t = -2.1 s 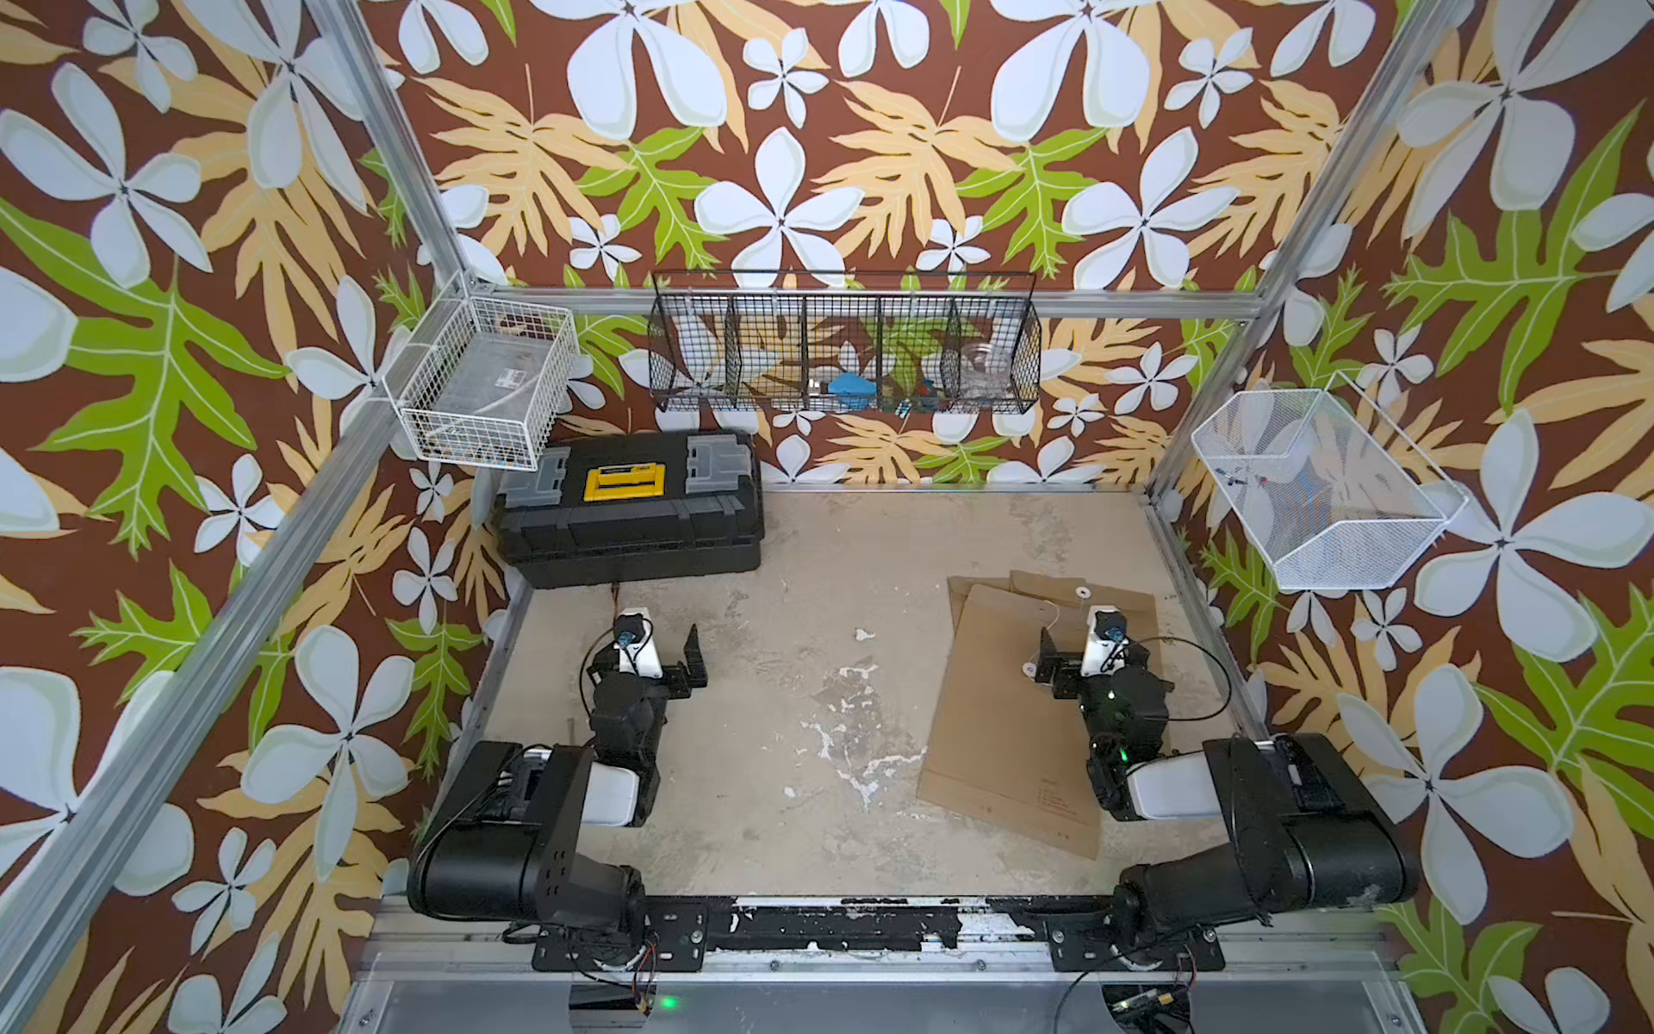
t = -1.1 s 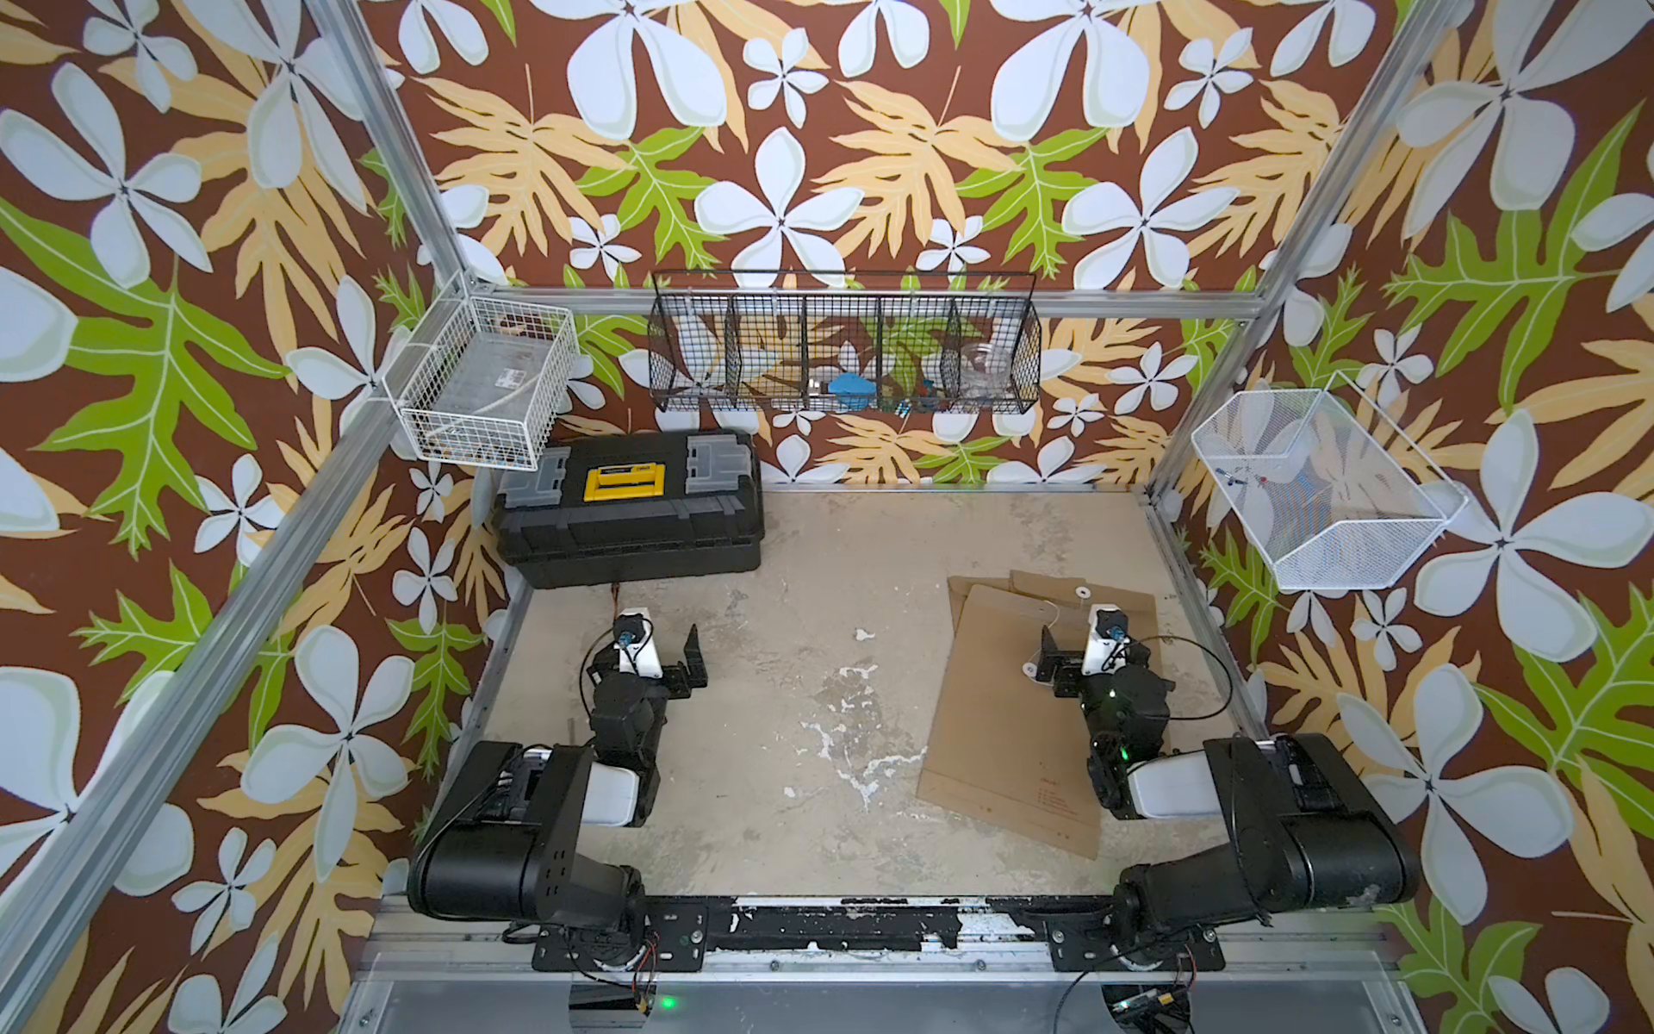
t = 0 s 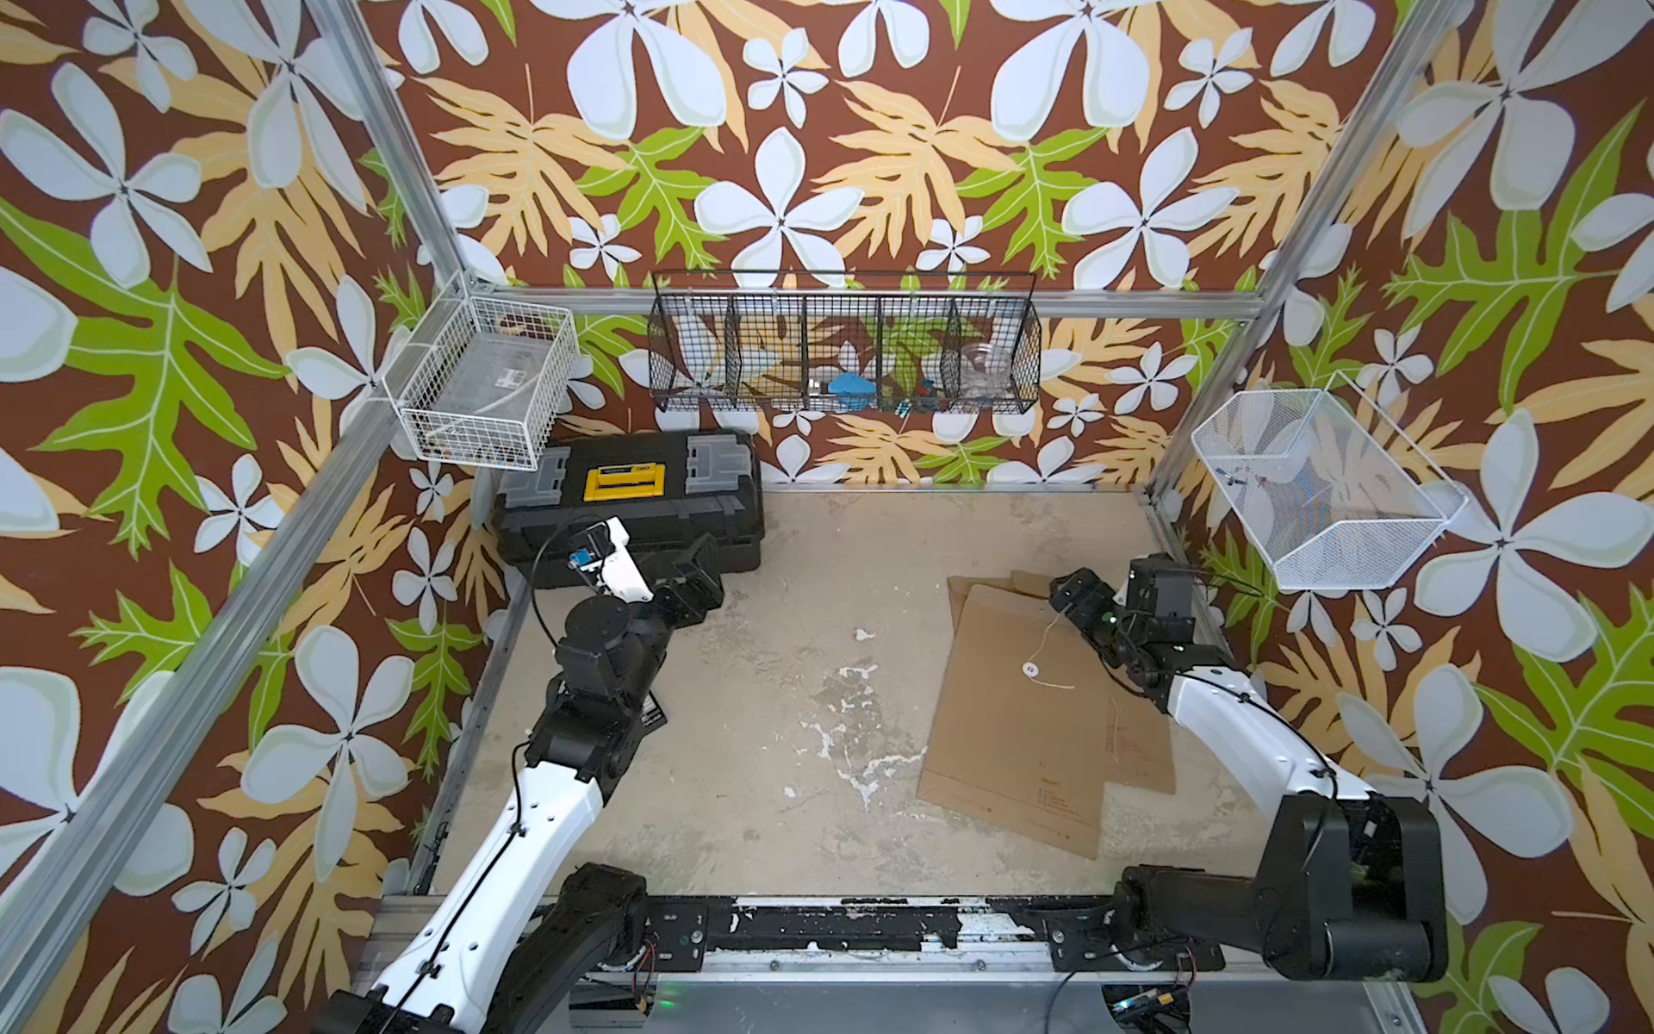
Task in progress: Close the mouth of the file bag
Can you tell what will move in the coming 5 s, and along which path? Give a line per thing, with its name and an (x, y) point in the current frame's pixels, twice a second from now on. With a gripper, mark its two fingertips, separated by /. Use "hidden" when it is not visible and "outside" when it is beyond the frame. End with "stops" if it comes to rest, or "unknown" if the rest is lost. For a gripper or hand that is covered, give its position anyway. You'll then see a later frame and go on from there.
robot's left gripper: (656, 556)/(710, 540) (758, 615)/(817, 619) (824, 628)/(878, 644) (829, 626)/(880, 642) (830, 633)/(878, 647) (854, 648)/(899, 661) (885, 687)/(924, 697) (883, 675)/(922, 686) (885, 659)/(925, 668) (908, 639)/(944, 635) (920, 611)/(949, 600)
robot's right gripper: (1055, 583)/(1092, 623) (1072, 596)/(1086, 643) (1069, 601)/(1067, 644) (1070, 598)/(1062, 638) (1067, 613)/(1060, 640) (1074, 617)/(1073, 619) (1086, 613)/(1083, 649) (1081, 619)/(1073, 651) (1079, 625)/(1079, 626) (1078, 612)/(1078, 613) (1068, 605)/(1068, 606)

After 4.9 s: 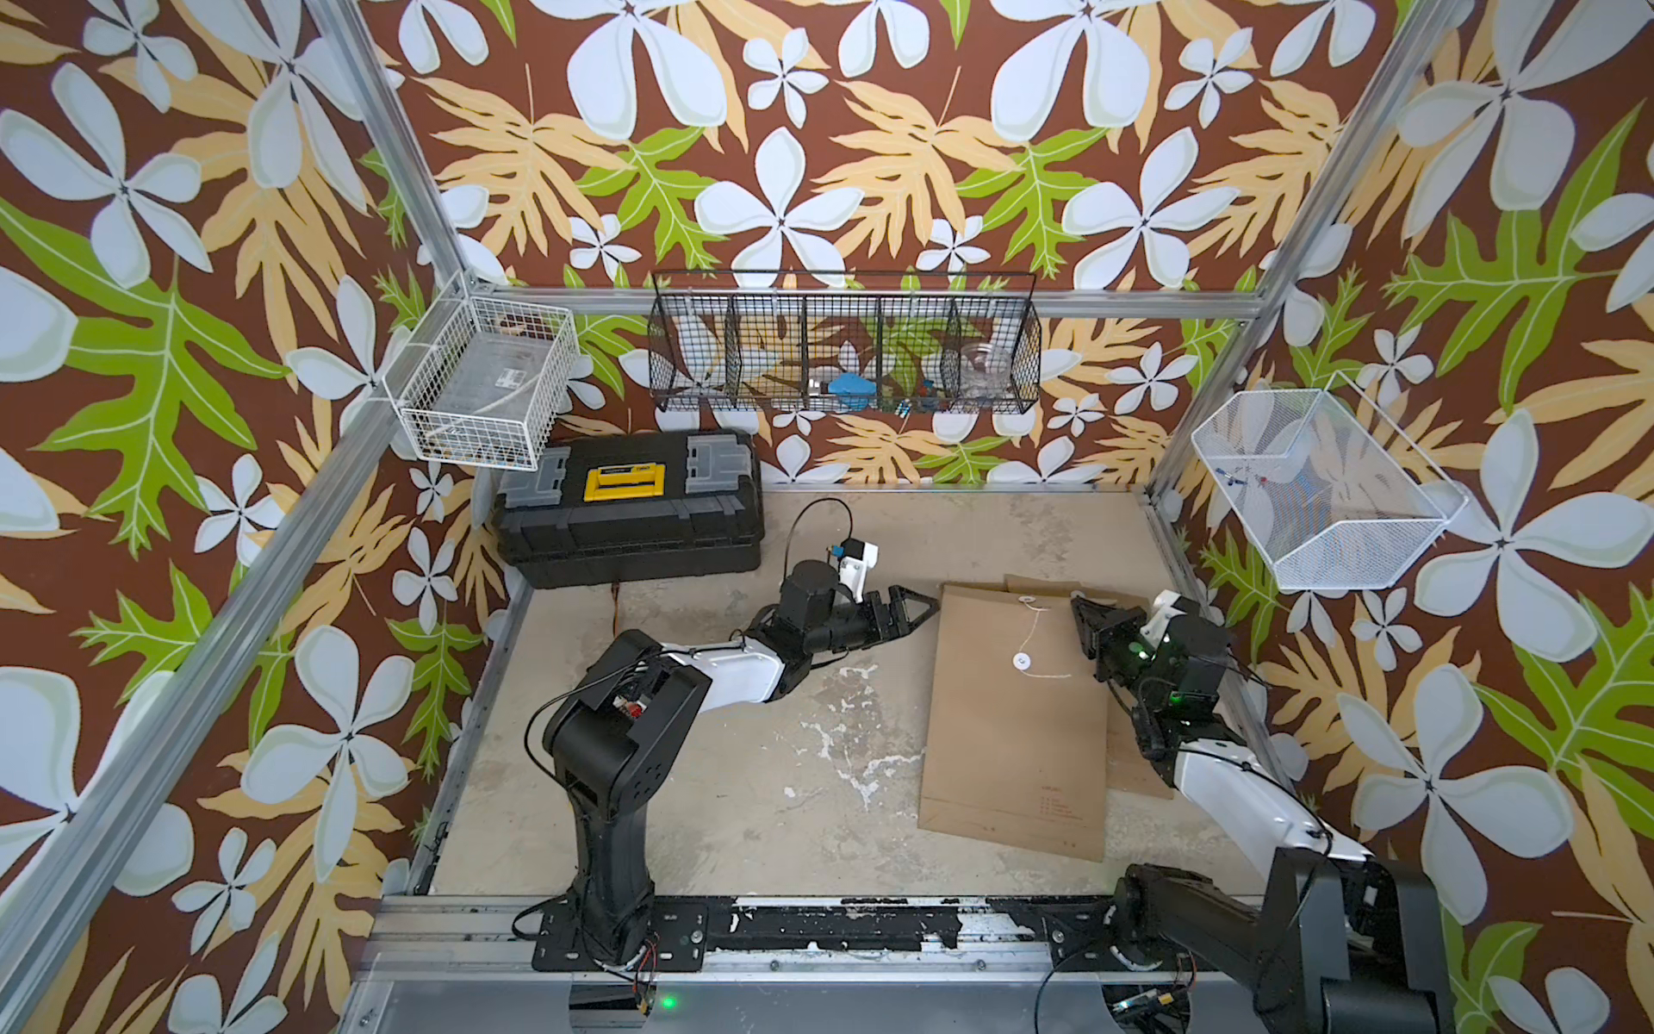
brown paper file bag: (1016, 719) (1010, 734) (1016, 734) (1016, 731) (1011, 719) (960, 664) (919, 613) (912, 613) (906, 616) (894, 605) (883, 573)
robot's left gripper: (907, 616)/(938, 605) (923, 615)/(952, 608) (925, 634)/(946, 626) (937, 623)/(947, 617) (944, 609)/(944, 608) (893, 543)/(894, 543) (871, 537)/(872, 537) (846, 525)/(846, 526) (830, 518)/(830, 519) (820, 558)/(825, 577) (830, 572)/(831, 573)
robot's right gripper: (1075, 601)/(1075, 601) (1060, 607)/(1060, 608) (1057, 608)/(1057, 609) (1054, 608)/(1054, 608) (1049, 597)/(1050, 610) (1046, 556)/(1070, 584) (981, 539)/(1000, 536) (972, 545)/(972, 540) (968, 544)/(968, 543) (962, 532)/(962, 531) (958, 523)/(953, 516)

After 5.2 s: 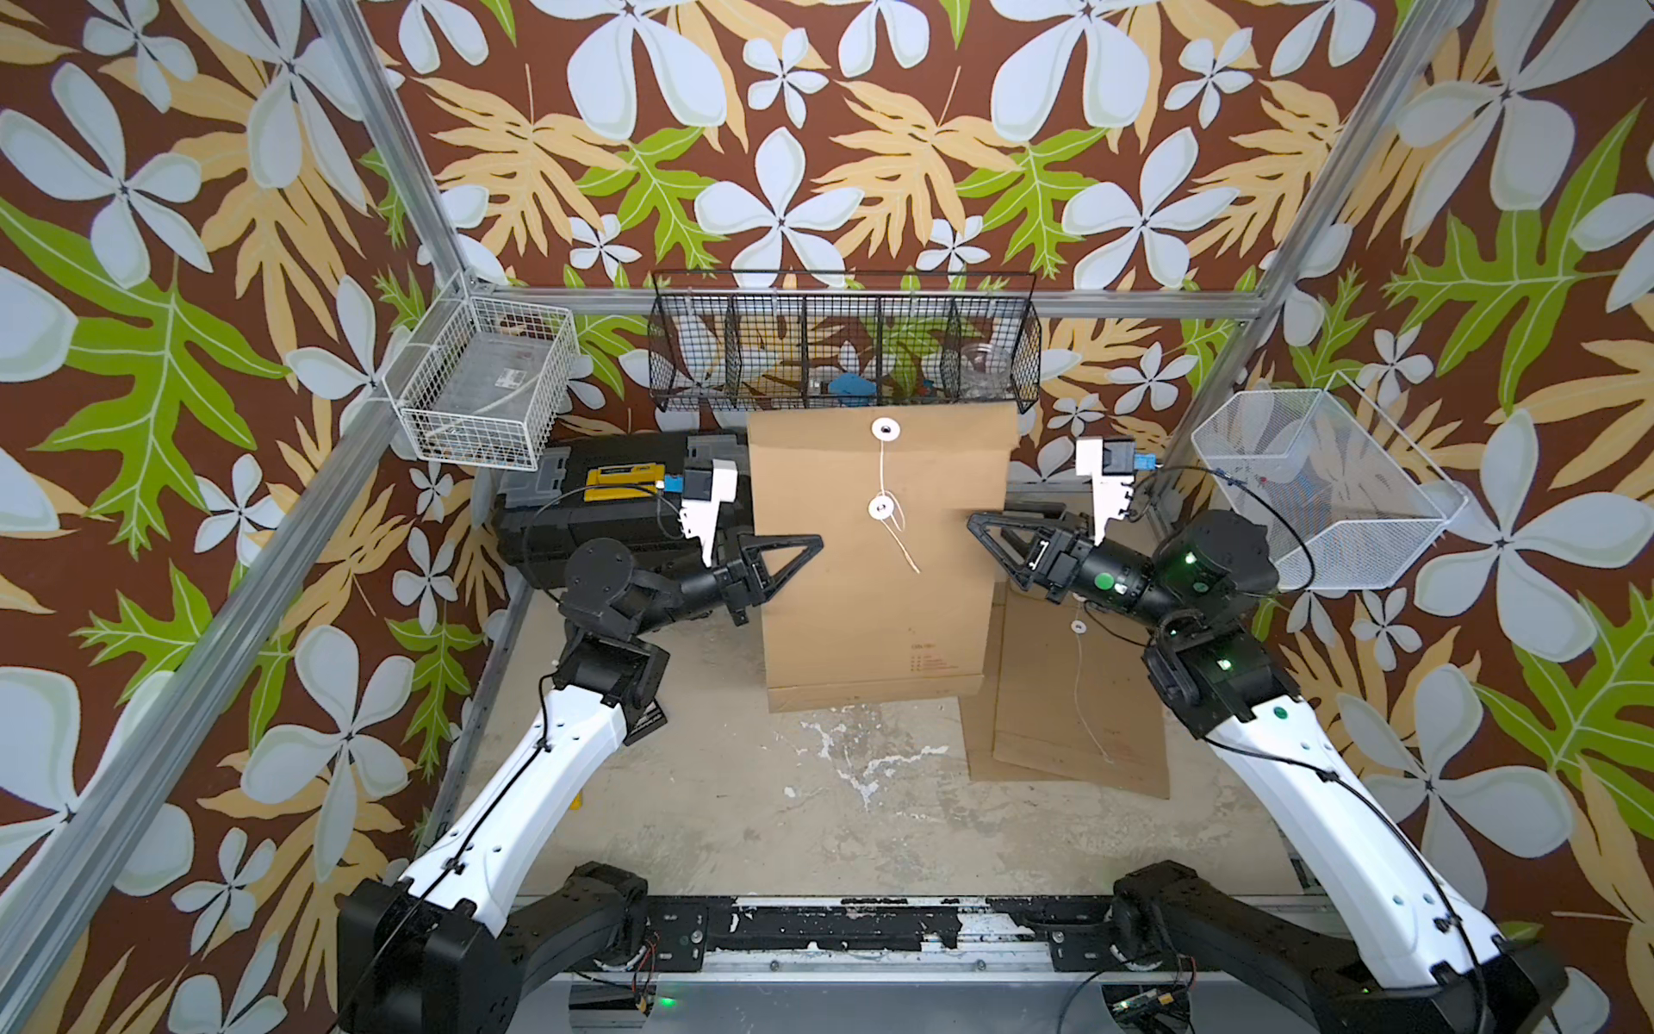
brown paper file bag: (879, 551) (874, 531) (873, 536) (869, 538) (878, 542) (881, 540) (876, 531) (875, 525) (875, 520) stops
robot's right gripper: (972, 518)/(981, 506) (899, 583)/(922, 565) (899, 555)/(919, 542) (878, 548)/(882, 545) (841, 604)/(842, 603) (844, 652)/(845, 651) (850, 661)/(861, 647) (870, 636)/(890, 610) (853, 627)/(863, 611) (900, 623)/(903, 614) (892, 612)/(890, 607)

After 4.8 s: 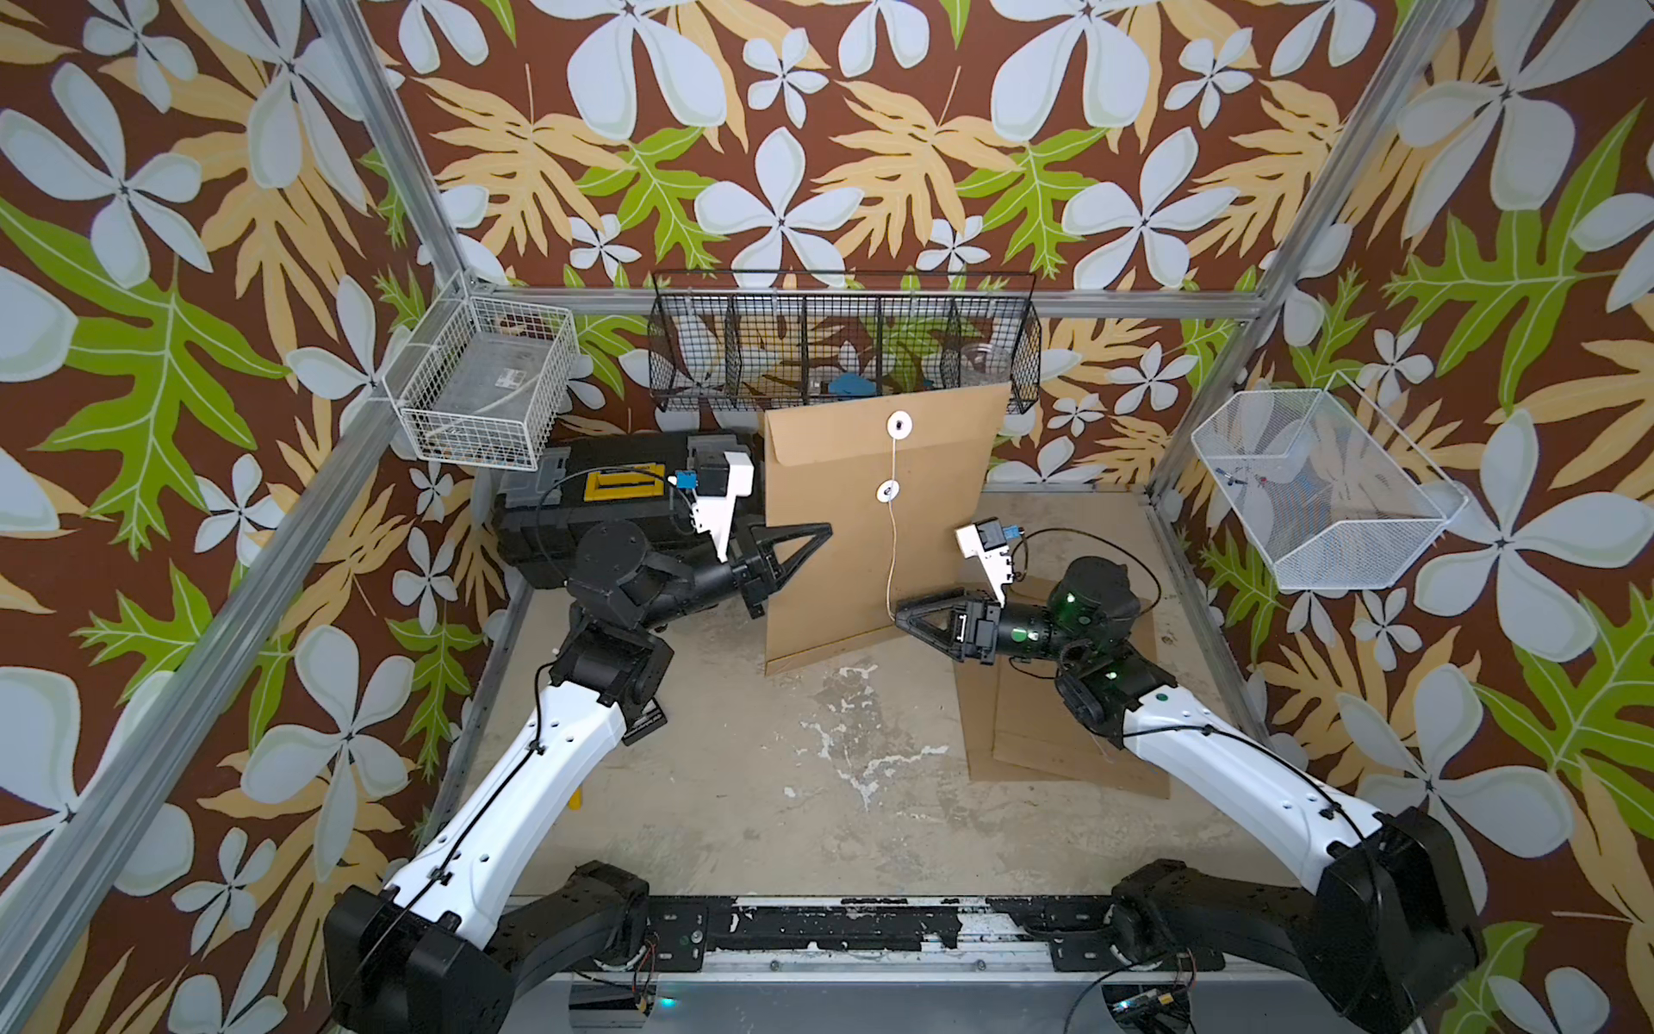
brown paper file bag: (879, 522) (871, 496) (868, 499) (864, 499) (863, 496) (863, 496) (870, 514) (861, 512) (856, 514) (846, 543) (833, 572)
robot's left gripper: (827, 525)/(827, 526) (821, 499)/(822, 500) (819, 502)/(820, 503) (822, 512)/(823, 513) (825, 514)/(825, 515) (824, 511)/(825, 512) (826, 515)/(827, 516) (829, 523)/(829, 524) (825, 527)/(825, 529) (805, 537)/(806, 538) (800, 555)/(801, 556)
robot's right gripper: (897, 618)/(897, 610) (905, 625)/(908, 617) (916, 613)/(922, 604) (869, 588)/(888, 575) (859, 580)/(875, 568) (858, 576)/(859, 575) (806, 622)/(807, 621) (817, 609)/(818, 608) (853, 587)/(853, 586) (902, 562)/(903, 562) (913, 523)/(914, 522)

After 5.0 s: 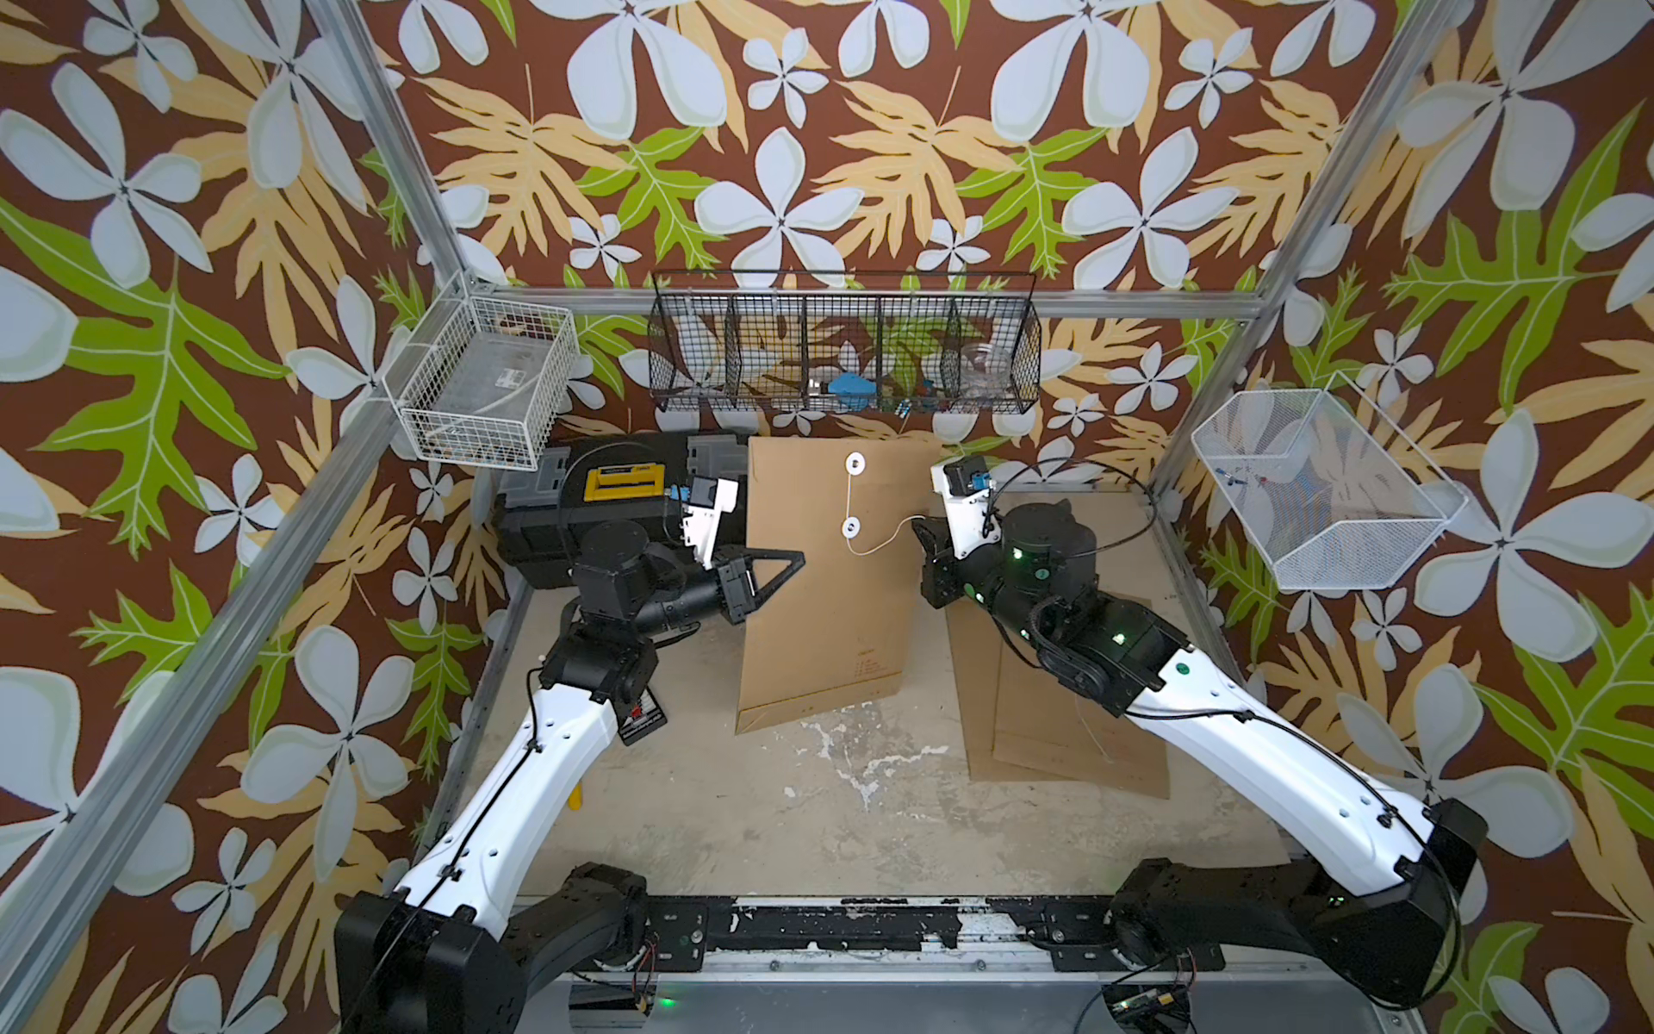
brown paper file bag: (832, 574) (833, 593) (835, 611) (833, 608) (833, 604) (834, 608) (835, 615) (836, 622) stops
robot's left gripper: (800, 557)/(801, 557) (801, 567)/(802, 567) (803, 589)/(803, 589) (802, 592)/(803, 592) (798, 574)/(798, 574) (799, 584)/(800, 584) (800, 588)/(801, 588) (805, 601)/(805, 602) (806, 599)/(806, 600) (804, 588)/(805, 588) (810, 605)/(810, 605)
robot's right gripper: (913, 522)/(915, 522) (930, 505)/(931, 505) (922, 488)/(924, 487) (913, 494)/(914, 493) (921, 514)/(923, 514) (932, 498)/(933, 497) (938, 495)/(939, 494) (929, 485)/(931, 484) (928, 484)/(929, 483) (943, 498)/(945, 497) (943, 485)/(945, 485)

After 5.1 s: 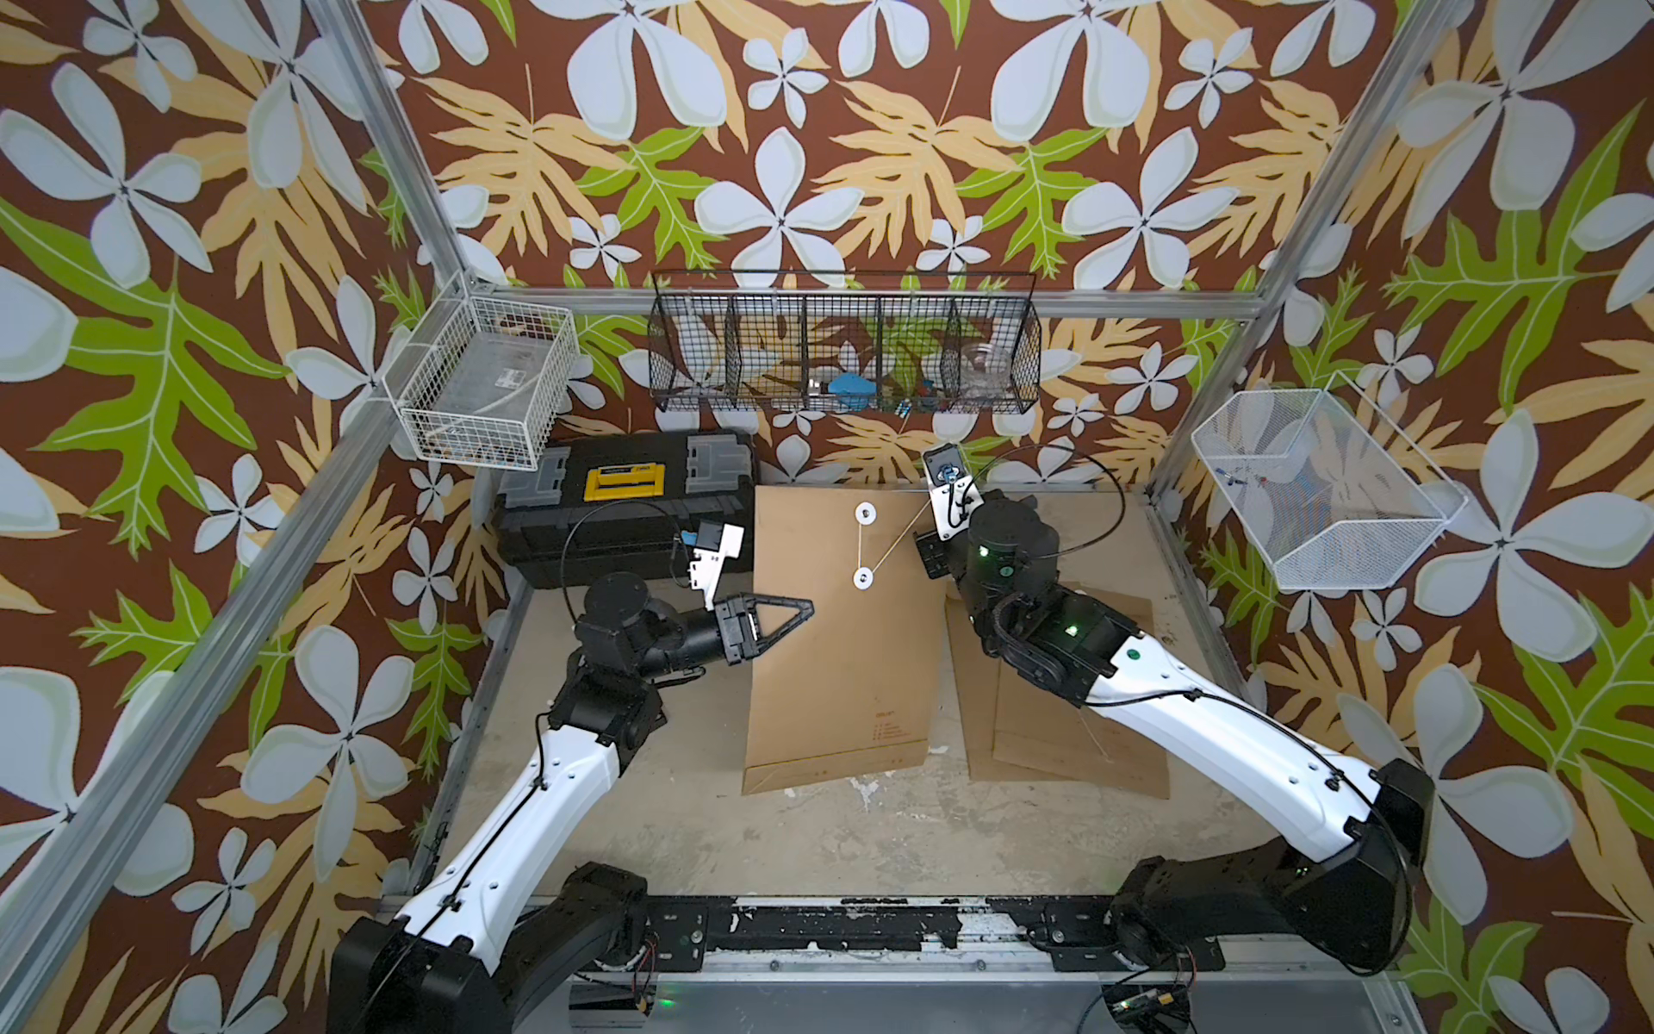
robot's left gripper: (810, 606)/(810, 606) (816, 625)/(816, 625) (832, 642)/(833, 642) (834, 646)/(835, 647) (835, 641)/(835, 642) (832, 636)/(832, 636) stops
robot's right gripper: (943, 485)/(944, 485) (925, 492)/(926, 492) (916, 501)/(917, 500) (898, 518)/(900, 518) (871, 548)/(873, 547) (864, 554)/(865, 553) (885, 528)/(886, 528) (867, 540)/(868, 540) (888, 514)/(889, 513) (879, 521)/(880, 520) (927, 510)/(928, 510)

